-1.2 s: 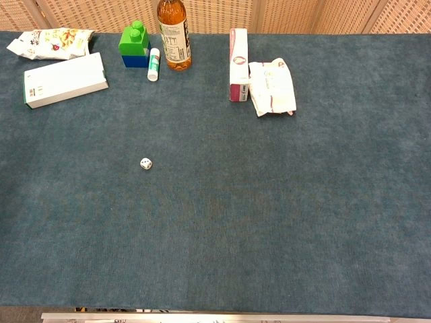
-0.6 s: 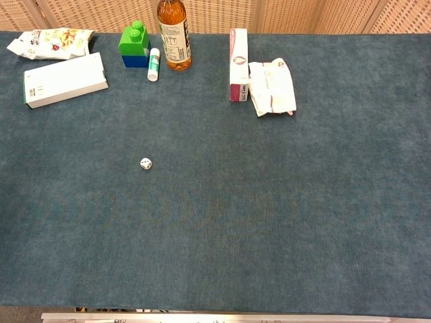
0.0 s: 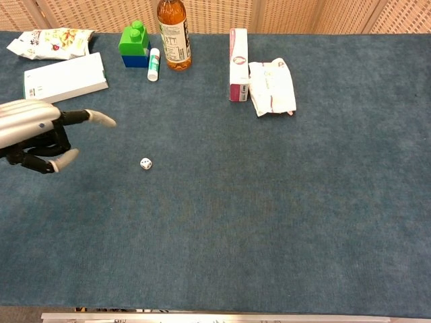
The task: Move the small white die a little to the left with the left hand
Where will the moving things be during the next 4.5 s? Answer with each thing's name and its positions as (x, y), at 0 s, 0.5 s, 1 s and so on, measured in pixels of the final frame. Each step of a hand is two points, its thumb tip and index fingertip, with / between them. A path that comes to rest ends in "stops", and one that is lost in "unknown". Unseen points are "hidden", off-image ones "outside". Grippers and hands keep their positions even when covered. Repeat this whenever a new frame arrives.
small white die: (146, 164) (146, 164) (146, 164) (141, 162) (130, 157) (124, 155) (124, 155) (117, 153) (113, 152) (113, 152)
five-fingered robot hand: (77, 151)/(115, 124) (120, 166)/(156, 159) (130, 172)/(162, 168) (122, 168)/(151, 165) (106, 161)/(136, 159) (98, 158)/(128, 156) (106, 161)/(135, 159) (94, 155)/(123, 152) (85, 146)/(114, 141) (39, 114)/(55, 71)

